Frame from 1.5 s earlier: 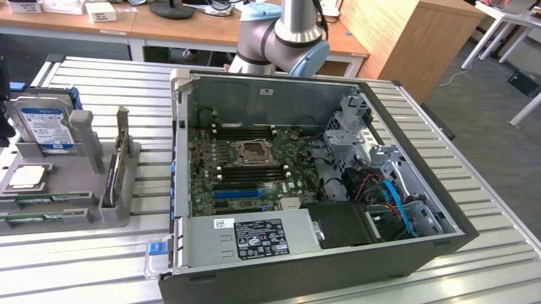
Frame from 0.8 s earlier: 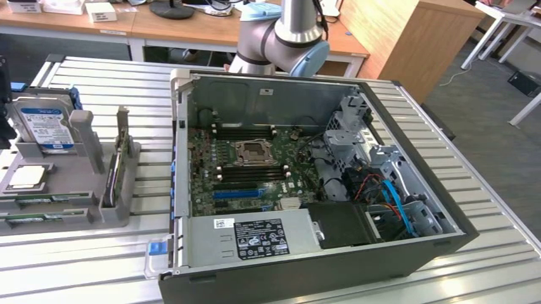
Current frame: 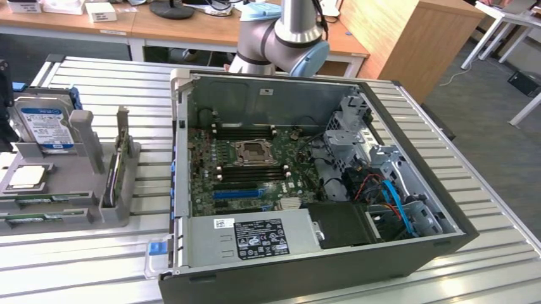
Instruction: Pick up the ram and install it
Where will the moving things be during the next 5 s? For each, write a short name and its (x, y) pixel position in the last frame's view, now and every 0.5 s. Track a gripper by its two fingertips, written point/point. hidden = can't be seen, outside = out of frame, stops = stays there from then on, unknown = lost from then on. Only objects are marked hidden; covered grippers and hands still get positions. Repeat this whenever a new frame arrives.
black robot gripper: (11, 150)/(18, 139) (11, 153)/(18, 141) (10, 155)/(17, 143) (10, 157)/(17, 145) (9, 159)/(17, 147) (10, 162)/(18, 149) (11, 164)/(19, 151) (12, 167)/(21, 153) (14, 170)/(22, 155) (16, 173)/(24, 158) (18, 175)/(26, 160)

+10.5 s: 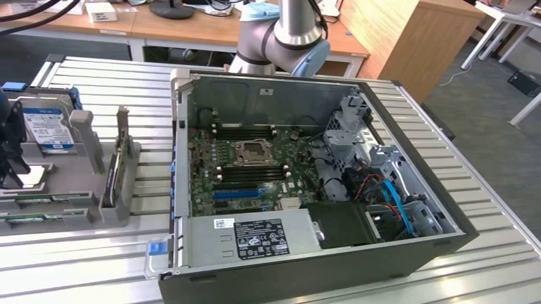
black robot gripper: (21, 187)/(29, 171) (22, 188)/(30, 173) (23, 189)/(30, 174) (22, 189)/(30, 175) (21, 190)/(29, 176) (22, 192)/(29, 177) (23, 193)/(31, 179) (24, 194)/(32, 180) stops

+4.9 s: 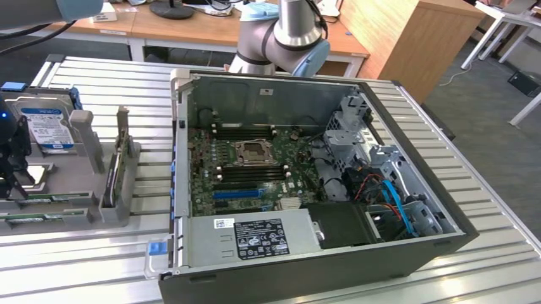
black robot gripper: (25, 198)/(33, 182) (26, 200)/(33, 184) (26, 202)/(34, 186) (27, 204)/(35, 188) (28, 205)/(36, 190) (29, 207)/(37, 192) (30, 209)/(38, 193) (31, 210)/(39, 195) (33, 212)/(40, 197) stops

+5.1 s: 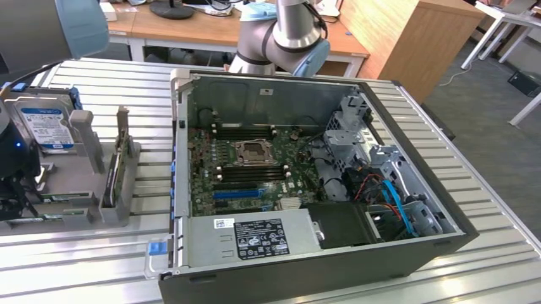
black robot gripper: (35, 215)/(42, 201) (36, 216)/(43, 202) (36, 217)/(43, 202) (37, 217)/(43, 203) (37, 218)/(44, 204) (38, 219)/(44, 204) (39, 219)/(45, 205) (43, 219)/(49, 205) (48, 219)/(53, 205) (52, 219)/(58, 204) (53, 219)/(59, 205)

